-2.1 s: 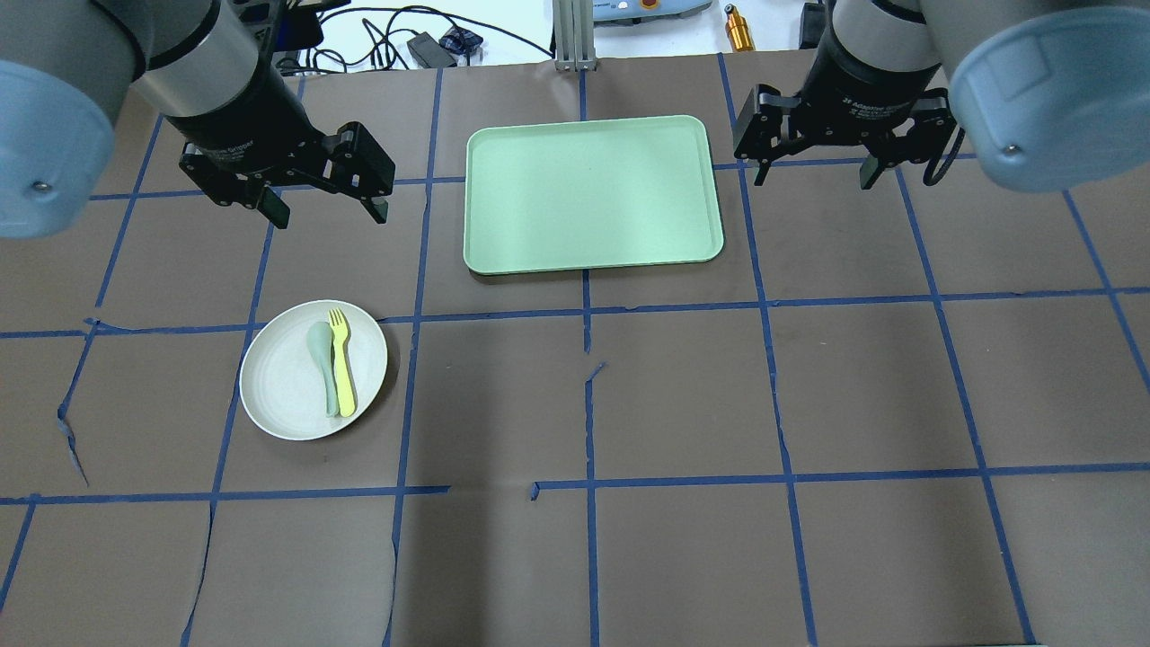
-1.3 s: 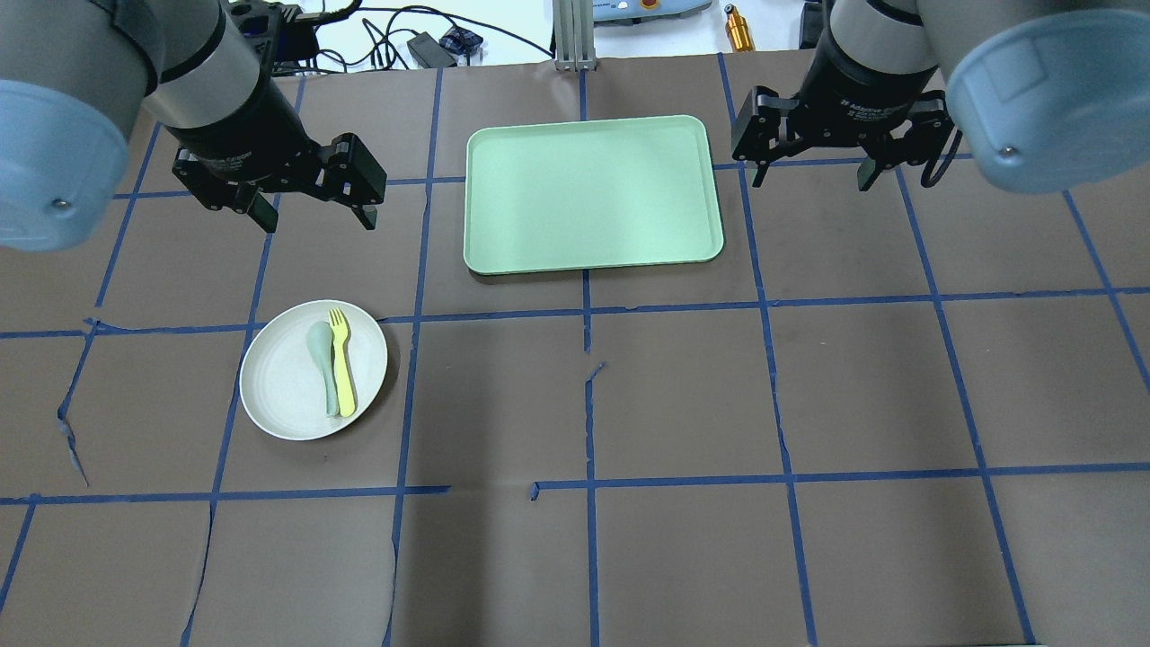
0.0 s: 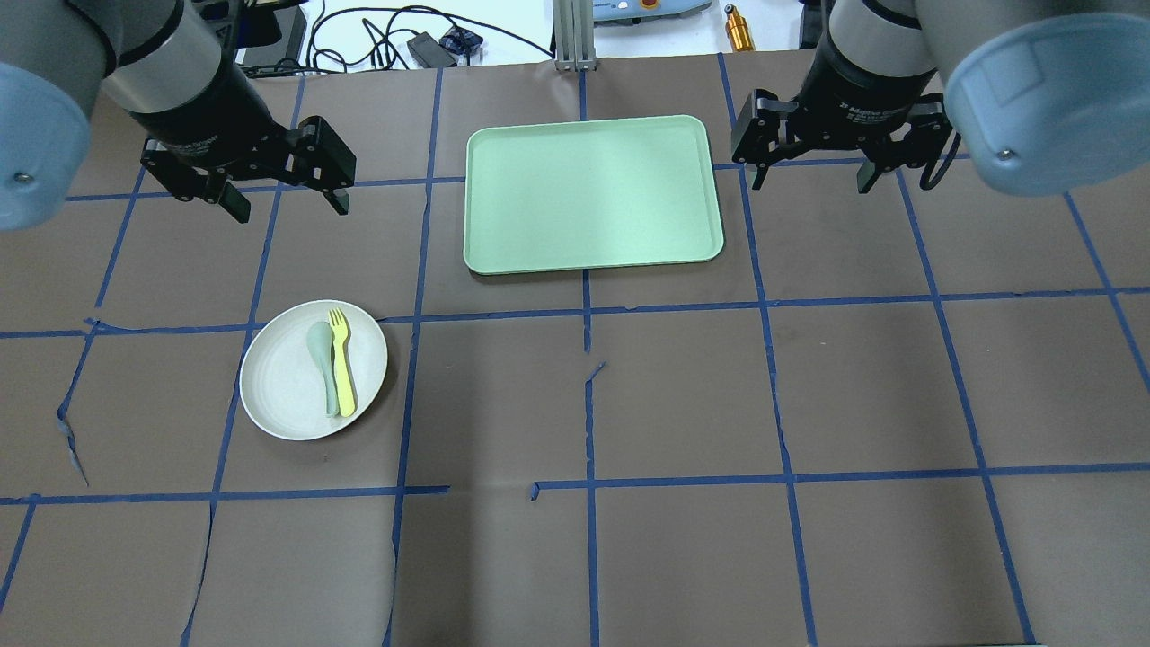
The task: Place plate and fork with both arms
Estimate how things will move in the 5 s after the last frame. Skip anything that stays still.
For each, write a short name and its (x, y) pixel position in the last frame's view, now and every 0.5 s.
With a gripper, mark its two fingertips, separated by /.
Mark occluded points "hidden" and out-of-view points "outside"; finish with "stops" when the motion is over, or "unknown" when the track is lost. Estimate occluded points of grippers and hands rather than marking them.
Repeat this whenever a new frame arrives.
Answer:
white round plate: (313, 368) (313, 368) (313, 368) (313, 368) (317, 350) (350, 312) (481, 214) (556, 174) (587, 181) stops
yellow plastic fork: (341, 363) (341, 363) (341, 363) (341, 363) (344, 346) (376, 310) (500, 212) (573, 174) (605, 182) stops
pale green spoon: (323, 365) (323, 365) (323, 365) (323, 365) (325, 349) (356, 315) (479, 223) (551, 185) (582, 191) stops
robot's left gripper: (251, 215)/(342, 206) (174, 254)/(258, 241) (170, 353)/(234, 350) (213, 384)/(253, 380) (243, 377)/(246, 377) (262, 314)/(264, 313) (409, 211)/(412, 210) (506, 176)/(508, 175) (523, 188)/(525, 187) (477, 184)/(513, 172) (358, 169)/(428, 156)

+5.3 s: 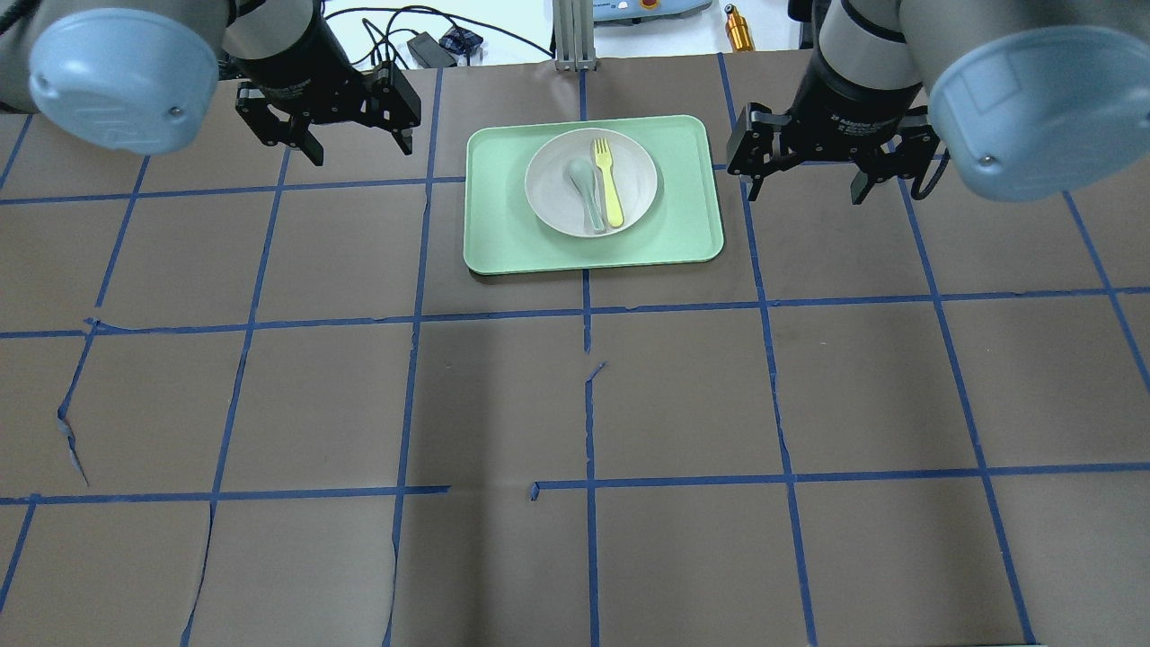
yellow plastic fork: (609, 183) (609, 183) (609, 183) (609, 183) (609, 183) (609, 183) (609, 183) (610, 183) (612, 183) (614, 183) (652, 173)
robot's left gripper: (322, 159)/(403, 147) (299, 190)/(388, 178) (296, 202)/(385, 190) stops
robot's right gripper: (756, 191)/(851, 195) (756, 195)/(850, 199) (744, 182)/(834, 183) (643, 148)/(714, 142) (601, 201)/(658, 189) (603, 196)/(636, 188) (598, 194)/(628, 188) (599, 188)/(626, 183) (604, 191)/(626, 187) (608, 194)/(622, 192) (631, 158)/(644, 157)

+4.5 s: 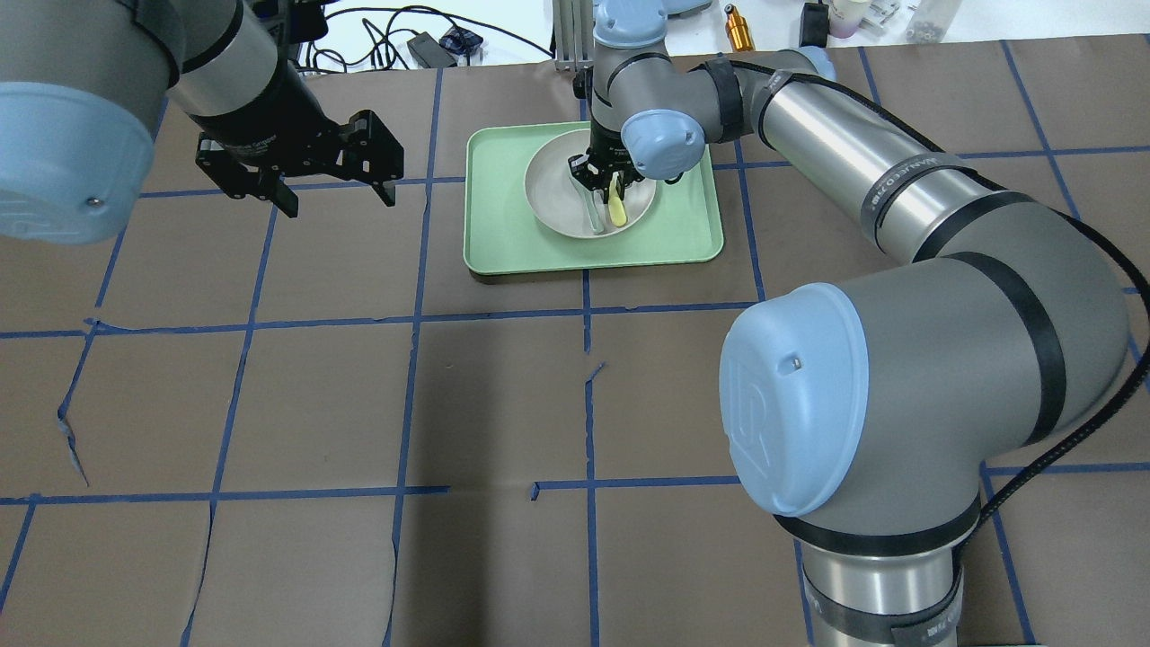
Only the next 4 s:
yellow plastic fork: (613, 183) (651, 174) (690, 164) (696, 173) (692, 181) stops
robot's right gripper: (608, 195)/(622, 192) (629, 160)/(642, 158) (693, 166)/(706, 166) (692, 184)/(704, 185) (685, 181)/(712, 180) (720, 121)/(790, 114) (809, 130)/(905, 129) (821, 217)/(921, 216) (818, 216)/(919, 215)

